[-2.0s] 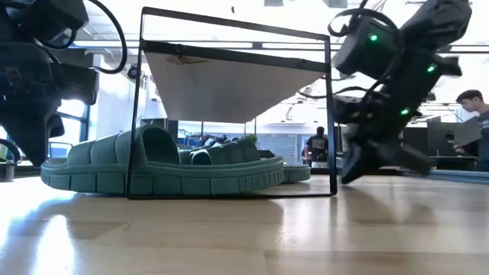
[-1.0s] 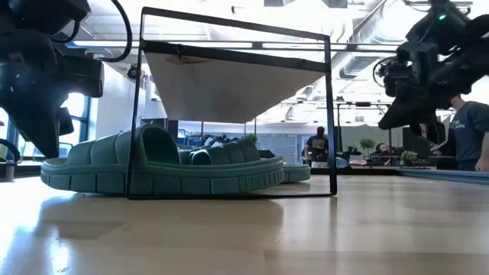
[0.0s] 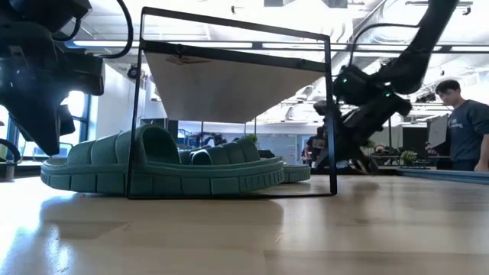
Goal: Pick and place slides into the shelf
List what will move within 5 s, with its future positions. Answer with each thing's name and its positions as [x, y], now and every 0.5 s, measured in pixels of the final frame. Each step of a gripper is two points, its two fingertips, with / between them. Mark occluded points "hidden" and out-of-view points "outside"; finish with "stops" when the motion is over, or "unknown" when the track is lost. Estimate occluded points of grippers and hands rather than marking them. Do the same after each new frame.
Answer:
green slide sandal: [162, 167] [149, 167] [137, 167] [128, 167] [128, 167] [131, 167] [145, 167] [159, 168] [173, 168] [183, 168] [183, 168]
wooden shelf with black metal frame: [231, 103] [231, 103] [231, 103] [231, 103] [231, 103] [233, 103] [240, 104] [247, 104] [254, 104] [260, 105] [260, 105]
robot's left gripper: [57, 157]/[57, 157] [62, 157]/[62, 157] [66, 157]/[66, 157] [34, 147]/[34, 147] outside outside outside [46, 187]/[46, 187] [64, 191]/[64, 191] stops
robot's right gripper: [316, 168]/[316, 168] [306, 172]/[306, 172] [308, 176]/[308, 176] [309, 178]/[309, 178] [308, 177]/[308, 177] [307, 176]/[307, 176] [307, 176]/[307, 176] [307, 176]/[307, 176] [307, 176]/[307, 176] [316, 164]/[317, 164] [376, 125]/[376, 125]

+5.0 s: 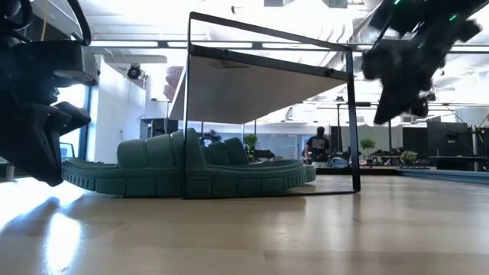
green slide sandal: [183, 168] [183, 168] [183, 168] [191, 168] [205, 168] [224, 168] [243, 168] stops
green slide sandal: [231, 163] [231, 163] [231, 163] [233, 163] [237, 163] [244, 163] [248, 162] stops
robot's left gripper: [66, 190]/[66, 190] [66, 190]/[66, 190] [67, 190]/[67, 190] [78, 183]/[78, 183] [93, 183]/[93, 183] [122, 190]/[122, 190] [138, 195]/[138, 195] stops
robot's right gripper: [376, 125]/[376, 125] [380, 107]/[380, 107] [356, 118]/[356, 118] [353, 120]/[353, 120] [353, 120]/[353, 120] [354, 121]/[354, 121] [356, 122]/[356, 122] [386, 127]/[386, 127] [387, 152]/[387, 152] [355, 170]/[355, 170] [340, 174]/[340, 174]

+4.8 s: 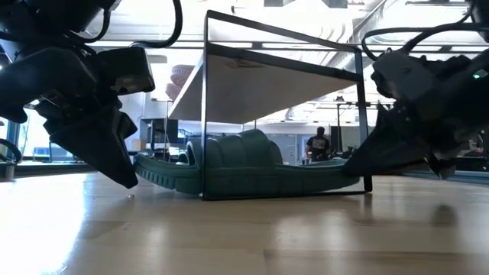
green slide sandal: [248, 168] [243, 168] [243, 168] [243, 168] [243, 168] [243, 168] [244, 168] [256, 167] [262, 167] stops
robot's left gripper: [142, 192]/[142, 192] [143, 189]/[143, 189] [141, 190]/[141, 190] [141, 191]/[141, 191] [141, 191]/[141, 191] [141, 191]/[141, 191] [146, 187]/[146, 187] [153, 193]/[153, 193] [176, 197]/[176, 197] [192, 169]/[192, 169] [222, 75]/[222, 75]
robot's right gripper: [344, 174]/[344, 174] [340, 178]/[340, 178] [360, 176]/[360, 176] [393, 108]/[393, 110] [370, 119]/[374, 123] [360, 122]/[363, 124] stops

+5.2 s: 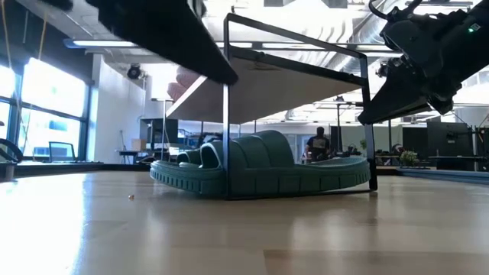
green slide sandal: [261, 168] [261, 168] [261, 168] [261, 168] [266, 168] [274, 168] [285, 168] [294, 168] stops
wooden shelf with black metal frame: [271, 105] [271, 105] [271, 105] [271, 105] [272, 105] [275, 105] [282, 104] [287, 104] stops
robot's left gripper: [237, 94]/[237, 94] [177, 147]/[177, 147] [110, 195]/[110, 195] [132, 203]/[132, 203] [156, 196]/[156, 196] [196, 196]/[196, 196] [191, 200]/[191, 200] [194, 198]/[194, 198] [194, 198]/[194, 198] [198, 197]/[198, 197] [201, 196]/[201, 196]
robot's right gripper: [361, 123]/[361, 123] [362, 123]/[362, 123] [361, 123]/[361, 123] [361, 123]/[361, 123] [361, 123]/[361, 123] [362, 124]/[362, 124] [380, 125]/[380, 125] [389, 127]/[390, 127] [404, 126]/[408, 129] [468, 88]/[468, 89] [431, 140]/[431, 140]

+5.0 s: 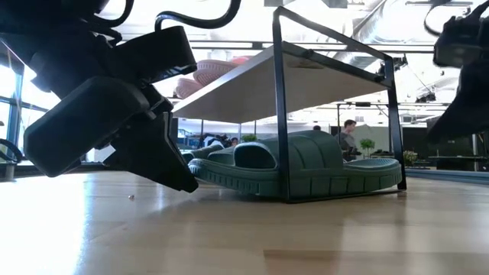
robot's left gripper: [201, 196]/[201, 196] [202, 196]/[202, 196] [204, 195]/[204, 195] [213, 189]/[213, 189] [212, 190]/[212, 190] [217, 190]/[217, 190] [231, 183]/[231, 183] [240, 194]/[240, 194] [190, 196]/[190, 196] [203, 146]/[203, 146] [179, 166]/[179, 166]
robot's right gripper: [431, 140]/[431, 140] [401, 176]/[401, 176] [381, 171]/[381, 171] [380, 171]/[380, 171] [422, 136]/[422, 136] [406, 128]/[406, 128] [396, 127]/[396, 127] [396, 127]/[396, 127] [397, 128]/[397, 128] stops

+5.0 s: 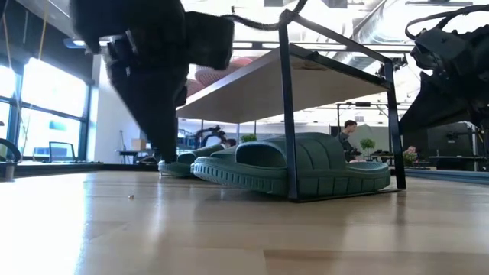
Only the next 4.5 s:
wooden shelf with black metal frame: [290, 105] [288, 104] [288, 104] [283, 106] stops
robot's left gripper: [179, 166]/[179, 166] [215, 195]/[215, 195] [241, 190]/[241, 190] [227, 178]/[227, 178] [190, 164]/[190, 164] [164, 113]/[164, 113] [157, 128]/[157, 128] [165, 142]/[165, 142] [169, 143]/[169, 143] [175, 137]/[175, 137]
robot's right gripper: [398, 131]/[398, 131] [397, 130]/[397, 130] [396, 130]/[396, 130] [399, 132]/[399, 132] [397, 130]/[397, 130] [414, 124]/[414, 124] [414, 108]/[414, 108] [370, 129]/[370, 129] [349, 156]/[349, 156] [342, 172]/[342, 172]

